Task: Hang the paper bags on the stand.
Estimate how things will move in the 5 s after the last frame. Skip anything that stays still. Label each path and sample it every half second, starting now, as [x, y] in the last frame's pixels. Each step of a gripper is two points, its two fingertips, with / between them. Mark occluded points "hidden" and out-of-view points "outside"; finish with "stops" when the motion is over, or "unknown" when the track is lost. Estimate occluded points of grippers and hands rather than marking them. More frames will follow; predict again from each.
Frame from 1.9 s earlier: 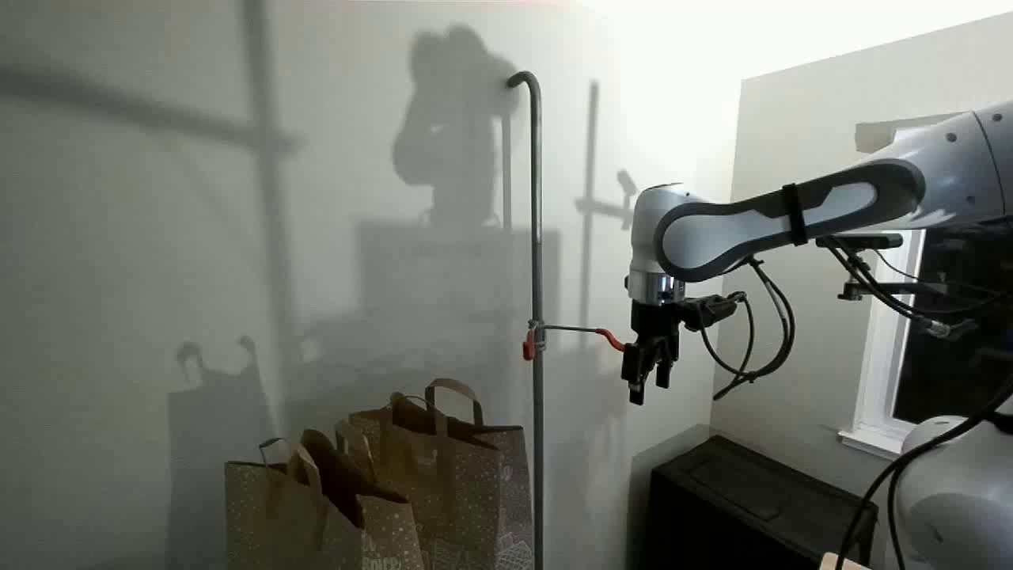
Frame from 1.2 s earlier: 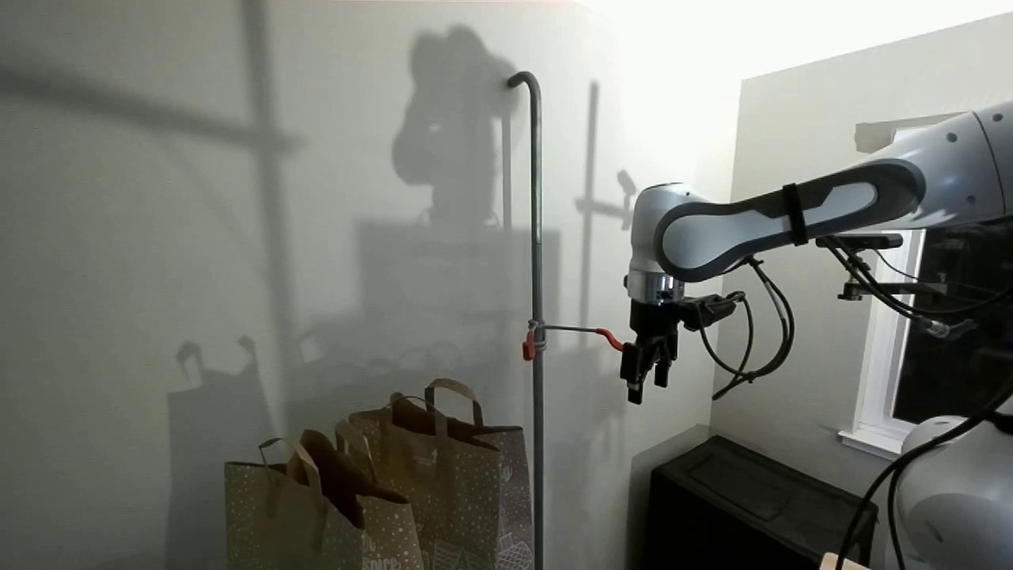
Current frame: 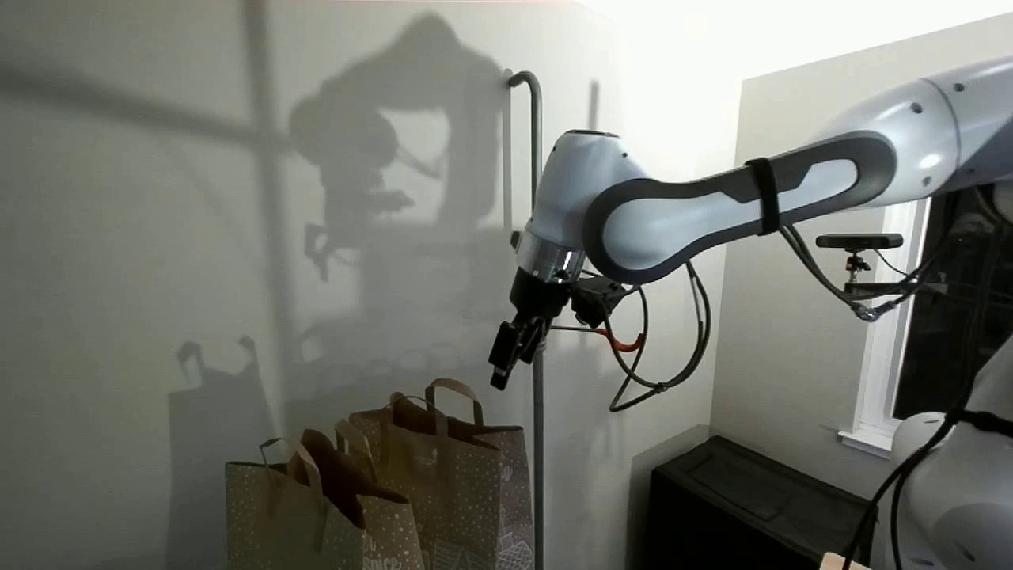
brown paper bag with house print: [449, 500] [449, 500] [449, 500] [449, 500] [451, 500] [453, 497] [454, 497] [451, 498] [452, 499] [460, 497] [499, 482]
gripper: [527, 361]/[501, 384] [487, 385]/[460, 411] [472, 393]/[442, 420] [454, 388]/[420, 418] [448, 377]/[416, 410] [458, 362]/[427, 393] [471, 365]/[439, 394] [474, 379]/[443, 404] [466, 393]/[451, 404] [462, 401]/[461, 402] [493, 380]/[492, 381]

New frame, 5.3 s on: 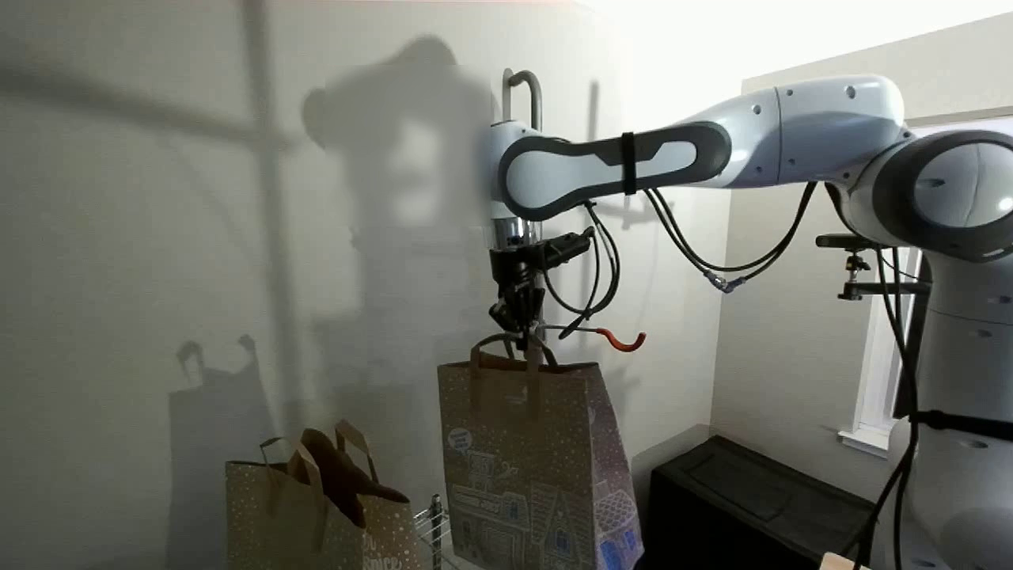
brown paper bag with house print: [535, 469] [581, 473] [629, 469] [623, 442] [626, 450] [633, 439] [640, 427] [631, 430] [633, 427] [635, 425] [638, 417]
gripper: [524, 349]/[523, 350] [582, 350]/[581, 350] [623, 348]/[623, 349] [627, 337]/[627, 338] [628, 338]/[628, 339] [644, 322]/[645, 322] [635, 321]/[636, 322] [632, 328]/[634, 329] [636, 323]/[638, 324] [640, 323]/[641, 324] [646, 318]/[647, 318]

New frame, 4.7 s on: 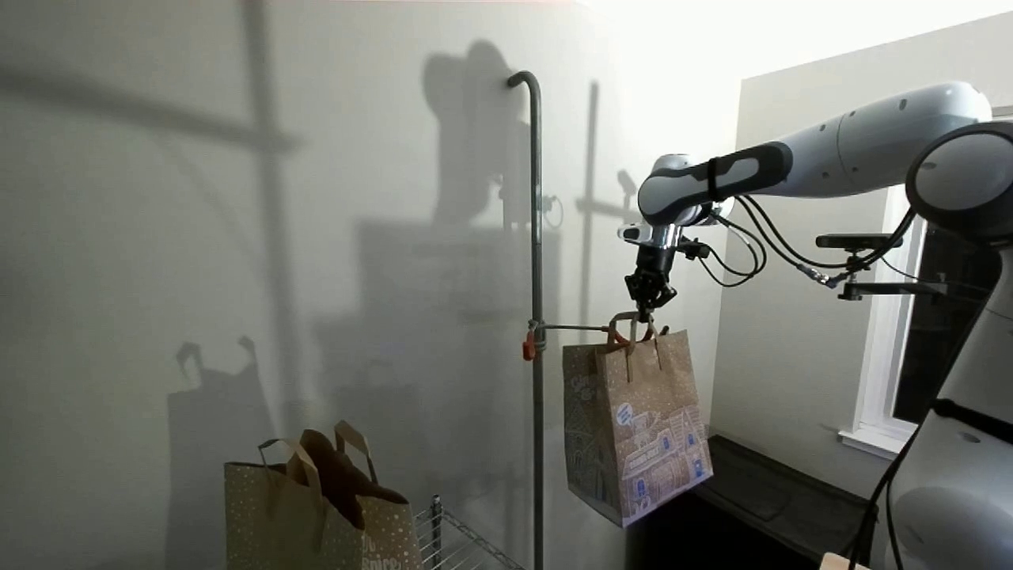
brown paper bag with house print: [635, 424] [639, 414] [644, 423] [647, 425] [652, 418] [640, 421] [630, 443] stops
gripper: [641, 323]/[643, 323] [649, 315]/[650, 316] [651, 321]/[652, 321] [657, 330]/[658, 331] [649, 323]/[651, 324] [643, 327]/[644, 328] [635, 332]/[641, 335] [627, 321]/[644, 330] [632, 298]/[645, 306] [619, 309]/[616, 319] [607, 343]/[601, 355]

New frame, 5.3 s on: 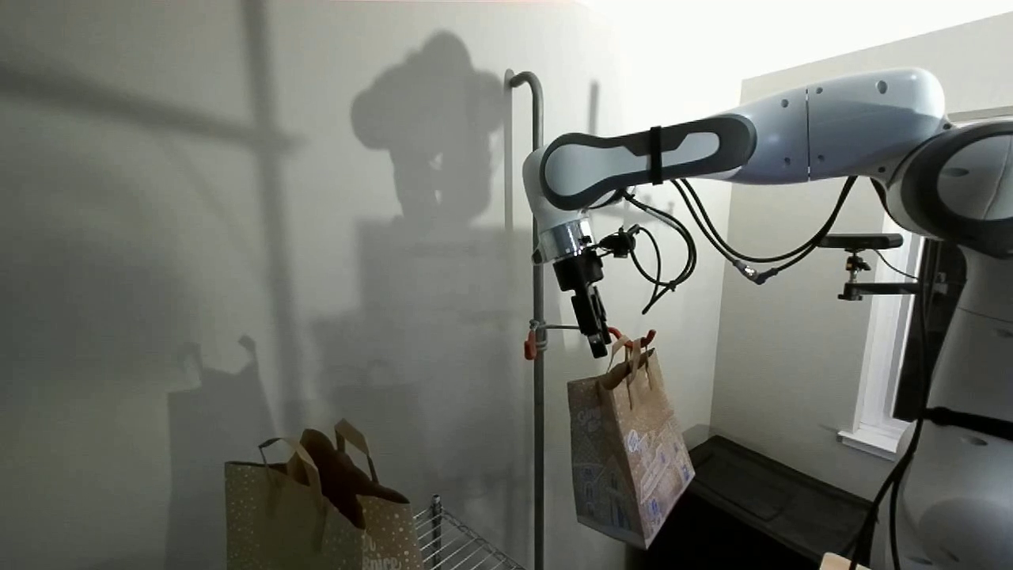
gripper: [606, 345]/[601, 357] [576, 363]/[574, 378] [476, 431]/[456, 461] [387, 468]/[344, 498] [354, 455]/[304, 489] [371, 450]/[325, 492] [375, 416]/[334, 460] [379, 409]/[338, 444] [357, 417]/[303, 437] [334, 438]/[271, 456] [317, 458]/[263, 475]

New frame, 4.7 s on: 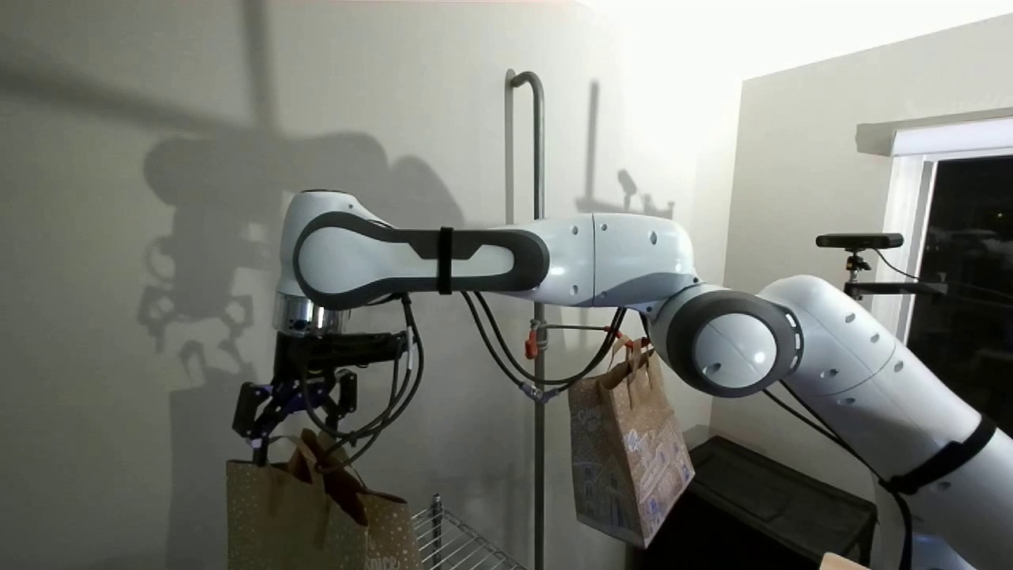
brown paper bag with snowy house print: [321, 537] [319, 537] [317, 537] [345, 532] [438, 516] [478, 499] [524, 489] [522, 478] [539, 468] [537, 460] [535, 453]
gripper: [328, 444]/[264, 462] [312, 465]/[267, 480] [303, 470]/[292, 474] [352, 460]/[349, 462] [430, 409]/[428, 411] [484, 389]/[482, 390] [523, 374]/[522, 375] [528, 368]/[527, 369] [539, 356]/[539, 357] [541, 347]/[542, 348] [541, 345]/[541, 346]

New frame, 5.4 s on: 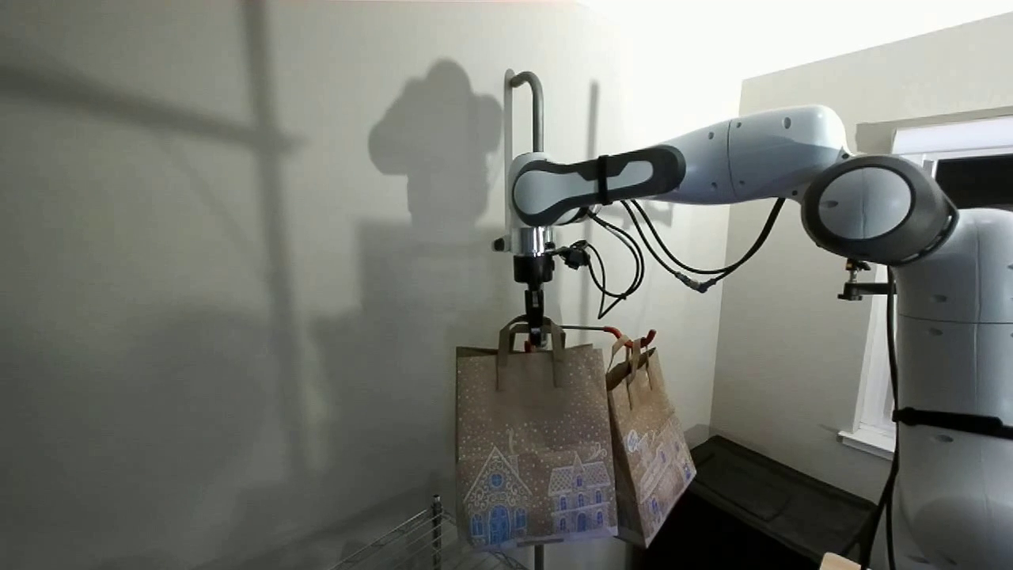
brown paper bag with snowy house print: [533, 446] [537, 443] [540, 445] [540, 449] [544, 460] [541, 472] [537, 472] stops
gripper: [536, 344]/[536, 345] [539, 337]/[539, 337] [539, 343]/[539, 343] [541, 352]/[541, 353] [548, 354]/[548, 354] [551, 351]/[551, 358] [551, 340]/[549, 353] [556, 317]/[546, 332] [591, 326]/[568, 343] [627, 341]/[595, 359] [646, 337]/[610, 355]

